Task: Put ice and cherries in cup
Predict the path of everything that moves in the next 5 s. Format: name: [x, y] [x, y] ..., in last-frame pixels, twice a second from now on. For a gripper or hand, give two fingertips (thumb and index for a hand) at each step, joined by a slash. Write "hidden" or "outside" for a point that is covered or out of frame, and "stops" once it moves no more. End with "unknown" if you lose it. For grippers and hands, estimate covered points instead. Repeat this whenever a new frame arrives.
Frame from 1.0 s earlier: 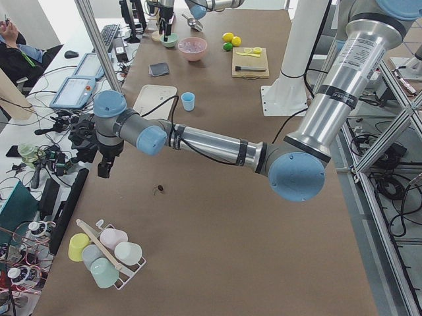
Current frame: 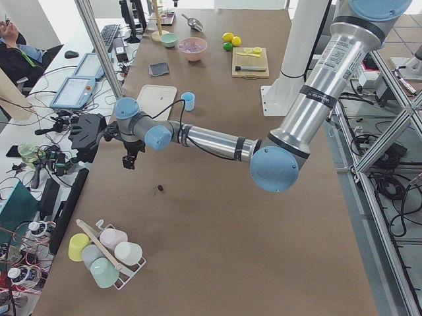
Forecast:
dark cherry with stem: [160, 188] [160, 188] [160, 188] [160, 188] [160, 188] [160, 188] [160, 188] [151, 162] [142, 135] hidden hidden
hand on the right: [8, 26]/[11, 22] [8, 26]/[11, 22] [8, 26]/[11, 22] [8, 26]/[11, 22] [8, 26]/[11, 22] [8, 26]/[11, 22] [8, 26]/[11, 22] [14, 37]/[17, 37] [21, 49]/[23, 53] [25, 56]/[28, 62] [28, 57]/[31, 65]
robot's left gripper: [133, 168]/[142, 153] [140, 181]/[148, 166] [148, 186]/[156, 171] [152, 191]/[160, 178] [157, 190]/[163, 179] [158, 193]/[164, 182] [159, 193]/[163, 185] [150, 182]/[151, 179] [137, 141]/[138, 138] [150, 107]/[151, 105] [173, 94]/[175, 92]
robot's right gripper: [173, 8]/[172, 2] [177, 8]/[175, 2] [178, 7]/[176, 1] [178, 7]/[176, 1] [179, 9]/[178, 2] [180, 9]/[178, 2] [180, 8]/[178, 2] [180, 8]/[178, 2] [181, 9]/[179, 2] [181, 11]/[179, 5] [182, 12]/[180, 6]

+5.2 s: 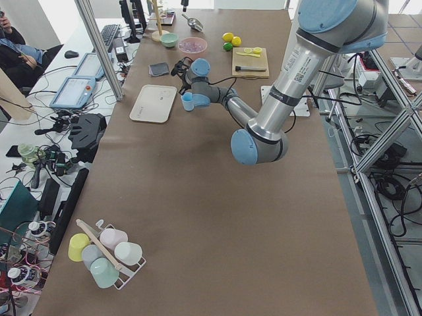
hand on the right: [30, 58]/[33, 66] [33, 58]/[36, 66] [36, 59]/[39, 67] stops
robot's left gripper: [182, 91]/[183, 89] [188, 91]/[189, 90] [182, 94]/[184, 92] [175, 96]/[181, 88] [155, 104]/[164, 92] [122, 130]/[133, 115] [104, 164]/[111, 143] [106, 191]/[109, 167] [110, 201]/[110, 177] [113, 202]/[111, 179] [119, 210]/[117, 187]

